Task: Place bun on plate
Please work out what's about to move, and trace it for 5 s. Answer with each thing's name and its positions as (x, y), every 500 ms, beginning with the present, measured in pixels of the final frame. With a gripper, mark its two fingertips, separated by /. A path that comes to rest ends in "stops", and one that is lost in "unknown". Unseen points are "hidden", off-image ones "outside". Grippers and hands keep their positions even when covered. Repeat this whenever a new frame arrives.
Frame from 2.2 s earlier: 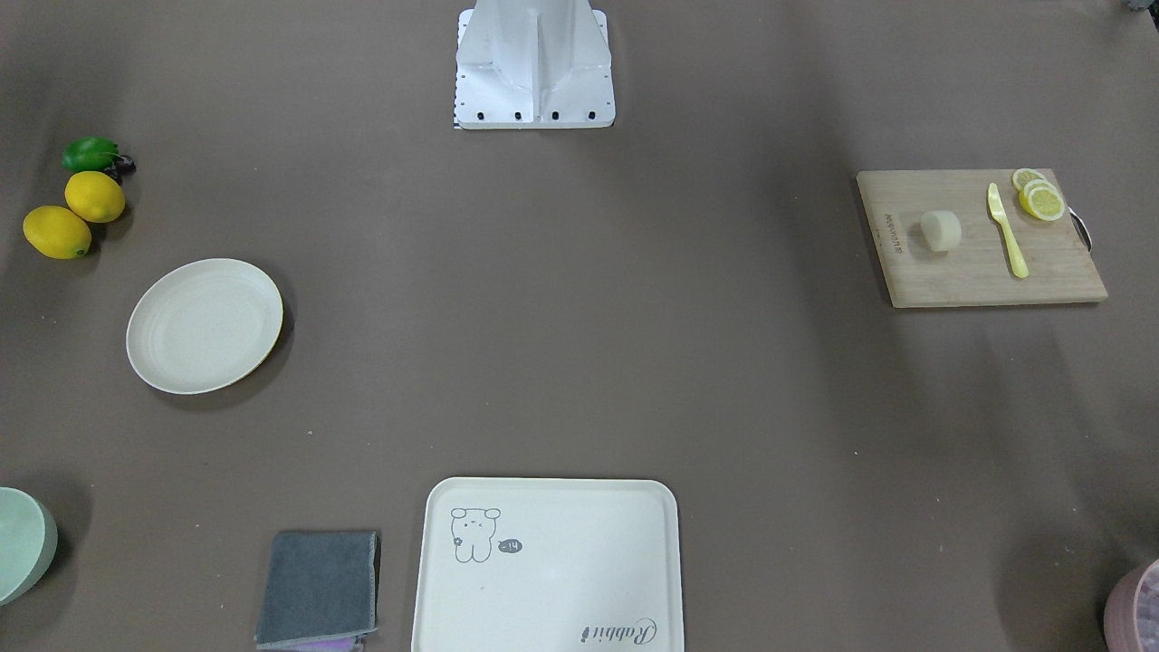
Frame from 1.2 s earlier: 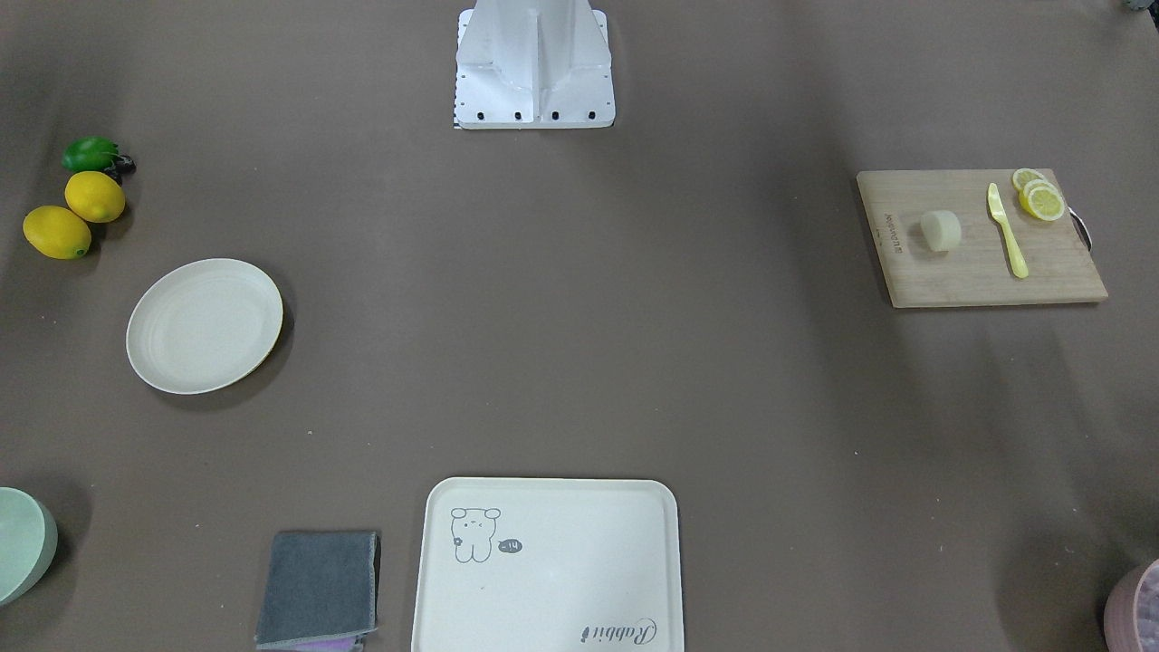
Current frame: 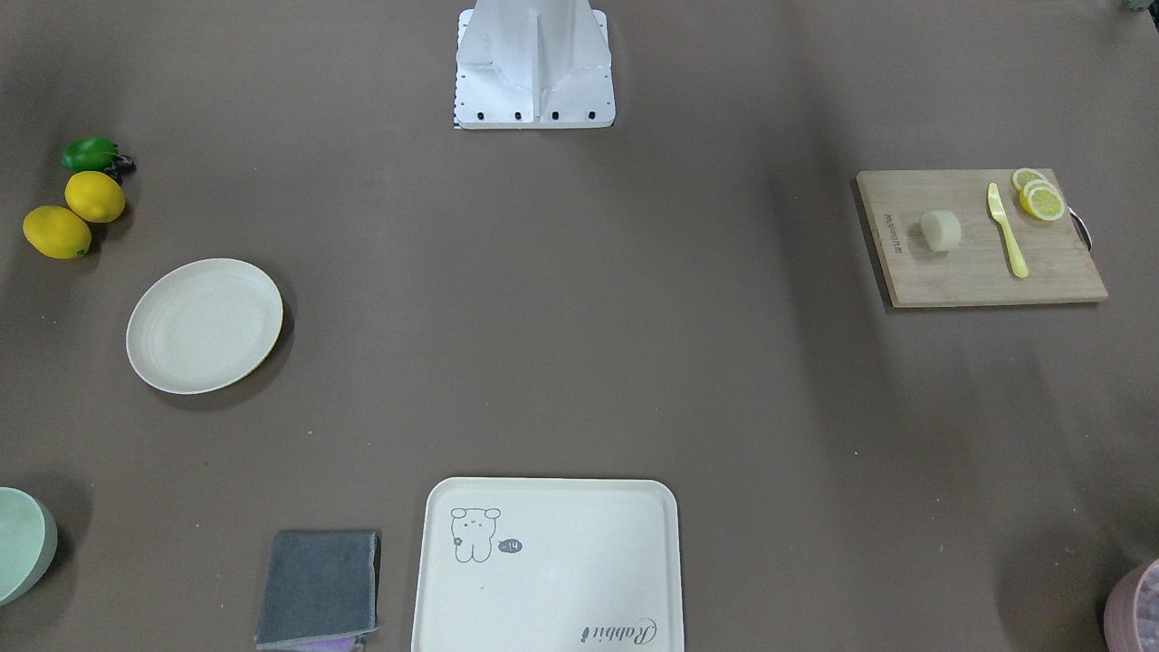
round cream plate: (205, 326) (205, 326) (205, 326) (205, 326) (205, 326) (205, 326) (205, 326) (205, 326) (225, 327) (295, 330) (366, 333)
robot's right gripper: outside outside outside outside outside (40, 270)/outside (110, 321)/(50, 331) (156, 326)/(105, 335) (153, 328)/(135, 331) (149, 327)/(147, 328) (225, 333)/(223, 334)

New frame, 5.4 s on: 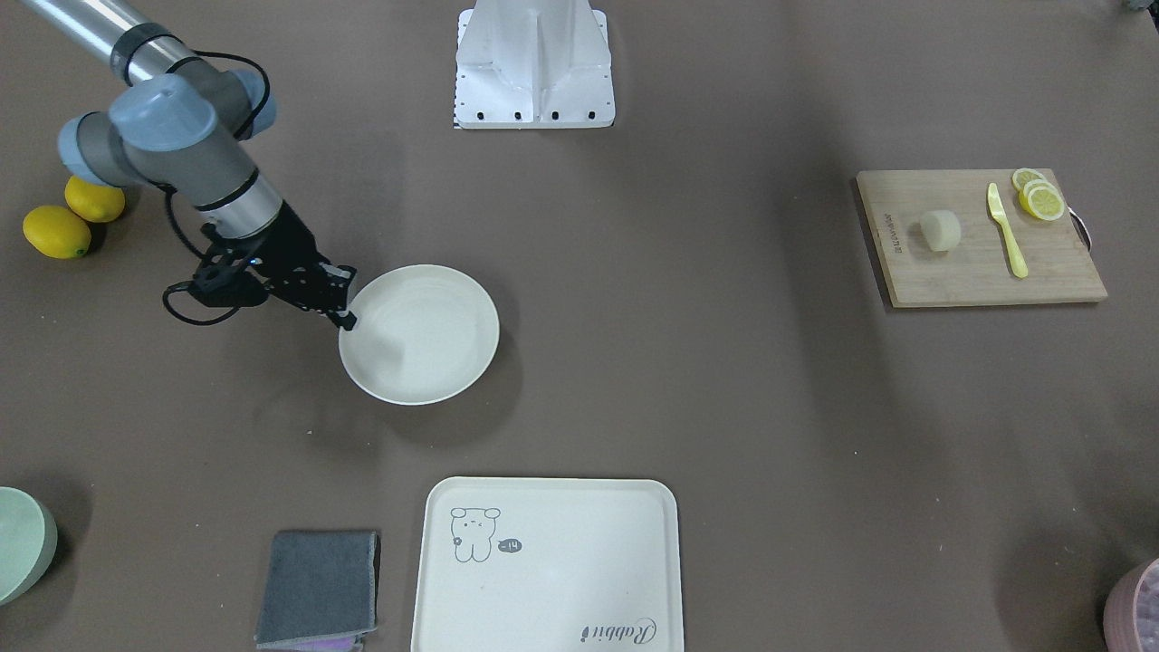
round cream plate: (418, 335) (517, 293) (559, 275) (566, 272) stops
pale steamed bun: (940, 230) (940, 230) (940, 230) (940, 230) (940, 230) (940, 230) (940, 230) (940, 230) (940, 230) (925, 232) (842, 240)
robot's left gripper: outside outside outside outside outside/(1112, 232) (1077, 261)/(1018, 246) (995, 260)/(938, 251) (983, 245)/(927, 238) (967, 244)/(923, 238) (936, 242)/(929, 240) (872, 246)/(867, 245)
robot's right gripper: (345, 330)/(343, 330) (468, 284)/(465, 284) (513, 253)/(507, 253) (513, 247)/(477, 246) (432, 260)/(364, 254) (222, 251)/(145, 250) outside outside outside outside outside

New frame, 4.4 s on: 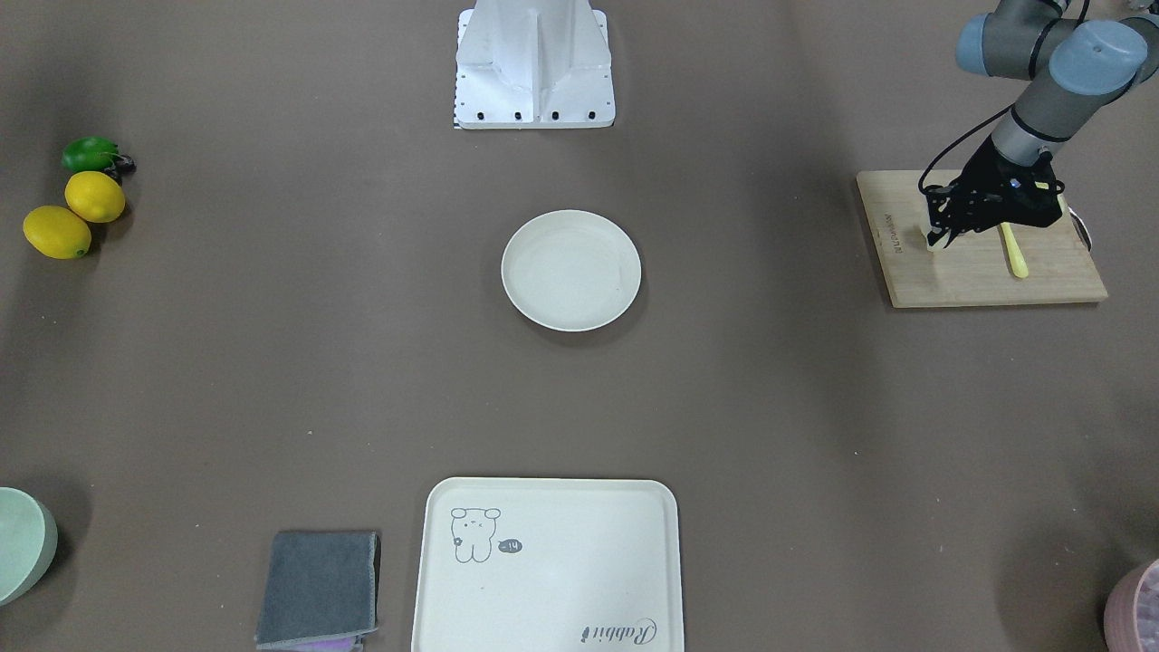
pale steamed bun: (940, 230) (858, 239) (773, 247) (684, 256) (594, 265) (549, 277) (540, 284) stops
robot's left gripper: (942, 244)/(932, 242) (890, 241)/(885, 239) (751, 262)/(746, 261) (589, 266)/(584, 265) (570, 275)/(564, 275) (587, 257)/(533, 252) (611, 258)/(552, 252) (674, 235)/(608, 234) (865, 201)/(785, 209) (1133, 199)/(1037, 197) outside

